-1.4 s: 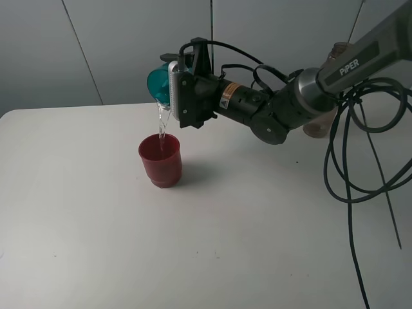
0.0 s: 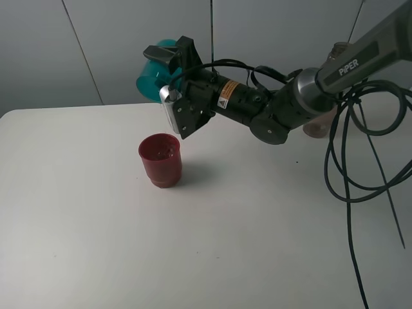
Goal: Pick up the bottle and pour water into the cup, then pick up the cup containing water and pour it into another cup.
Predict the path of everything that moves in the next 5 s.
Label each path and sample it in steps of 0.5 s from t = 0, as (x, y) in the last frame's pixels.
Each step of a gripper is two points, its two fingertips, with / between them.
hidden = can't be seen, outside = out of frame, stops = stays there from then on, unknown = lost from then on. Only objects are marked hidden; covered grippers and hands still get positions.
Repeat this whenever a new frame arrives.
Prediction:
teal translucent cup: (159, 71) (162, 72) (209, 79) (230, 102) (251, 124) (252, 131) stops
black robot gripper: (169, 89)/(144, 52) (158, 94)/(158, 48) (189, 93)/(217, 81) (209, 110)/(238, 99) (229, 127)/(259, 118) (231, 132)/(261, 124) (228, 139)/(263, 126) (245, 136)/(285, 120) (265, 131)/(305, 115) outside outside

